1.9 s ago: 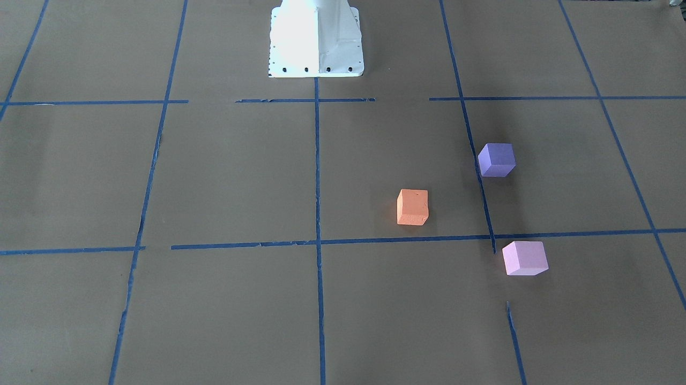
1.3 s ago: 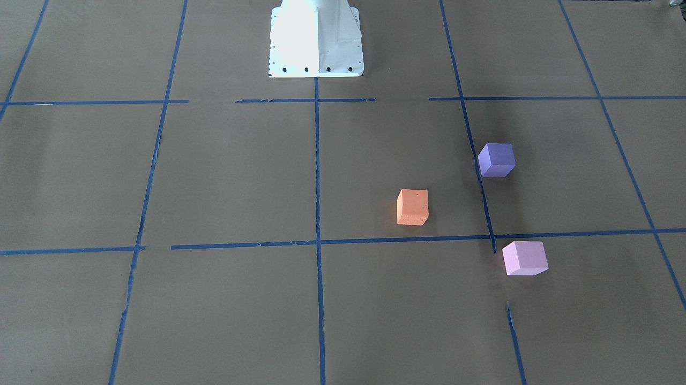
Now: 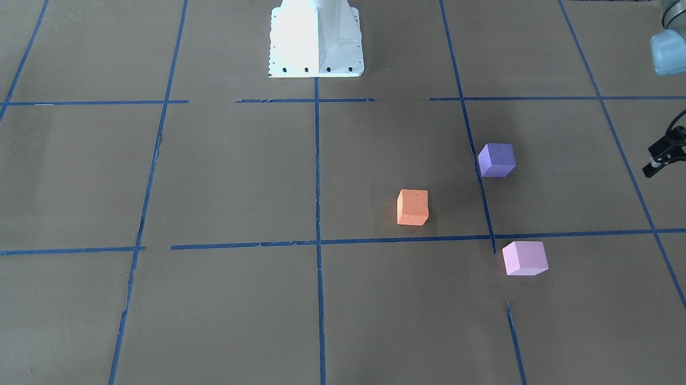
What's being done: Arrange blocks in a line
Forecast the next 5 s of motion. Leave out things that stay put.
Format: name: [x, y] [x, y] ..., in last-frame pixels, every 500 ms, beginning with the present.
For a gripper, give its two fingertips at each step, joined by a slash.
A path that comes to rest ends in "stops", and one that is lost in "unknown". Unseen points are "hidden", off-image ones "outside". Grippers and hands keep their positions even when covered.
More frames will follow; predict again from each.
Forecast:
orange cube: [413, 207] [413, 207] [413, 207] [413, 207] [413, 207] [413, 207] [413, 207] [412, 207] [411, 207] [440, 206] [487, 203]
robot's left gripper: outside/[649, 174] [585, 199]/[541, 189] [514, 197]/[471, 187] [465, 192]/[425, 182] [434, 195]/[397, 188] [433, 198]/[395, 196] [431, 200]/[393, 199] [429, 209]/[394, 207] [423, 212]/[396, 210] [435, 209]/[413, 208] [509, 208]/[486, 207]

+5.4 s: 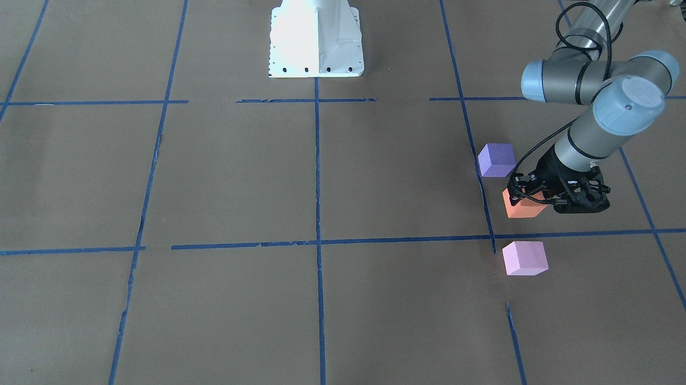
orange cube: [523, 201] [518, 206] [514, 207] [510, 207] stops
robot's left gripper: [532, 203]/[511, 203] [531, 211]/[511, 211] [519, 211]/[500, 210] [515, 210]/[495, 210] [516, 209]/[495, 210] [524, 207]/[489, 206] [547, 197]/[509, 196] [592, 200]/[550, 197] outside/[682, 186] outside outside

